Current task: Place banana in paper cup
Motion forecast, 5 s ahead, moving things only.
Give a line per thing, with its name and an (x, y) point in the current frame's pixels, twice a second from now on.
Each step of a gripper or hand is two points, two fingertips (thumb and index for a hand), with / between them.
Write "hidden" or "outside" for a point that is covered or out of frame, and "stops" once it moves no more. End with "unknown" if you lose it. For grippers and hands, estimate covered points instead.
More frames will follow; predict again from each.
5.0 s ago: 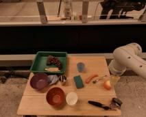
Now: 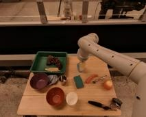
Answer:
robot's right gripper: (81, 68)/(76, 55) (78, 67)/(74, 55) (74, 66)/(70, 53) (72, 65)/(68, 53) (70, 64)/(67, 52) (70, 62)/(67, 53) (69, 61)/(67, 54) (69, 58)/(69, 57) (69, 62)/(65, 55) (68, 65)/(59, 55) (66, 66)/(54, 59)

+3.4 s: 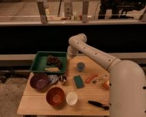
small dark brush: (66, 19) (66, 19) (66, 19) (66, 19) (66, 19) (67, 18) (65, 15) (59, 14) (58, 18) stops
human hand: outside outside outside (78, 9)/(75, 10) (74, 15)/(71, 14) (70, 17)/(67, 16) (66, 13)/(63, 13) (64, 11)/(62, 10) (72, 11)/(70, 10) outside outside
robot's right gripper: (69, 58)/(68, 56) (70, 61)/(68, 55) (68, 64)/(59, 55) (67, 65)/(55, 59) (65, 65)/(52, 60) (63, 66)/(50, 61) (62, 68)/(49, 64) (62, 68)/(49, 65) (61, 68)/(48, 66) (59, 69)/(49, 67) (55, 69)/(52, 68)

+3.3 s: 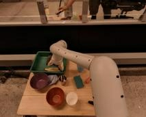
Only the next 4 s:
peeled banana: (52, 69) (52, 69) (52, 69) (53, 70) (53, 70) (54, 69) (55, 68) (56, 67) (57, 66)
small dark brush: (59, 13) (58, 16) (58, 18) stops
human hand: (61, 11)/(59, 10) (69, 11)/(67, 10) (73, 10)/(72, 10) outside outside outside outside outside outside
robot's right gripper: (62, 68)/(49, 64) (62, 68)/(48, 65) (61, 68)/(48, 66) (57, 69)/(51, 68) (55, 68)/(54, 68) (55, 65)/(54, 64) (55, 63)/(55, 63) (55, 61)/(54, 60) (56, 59)/(55, 58)

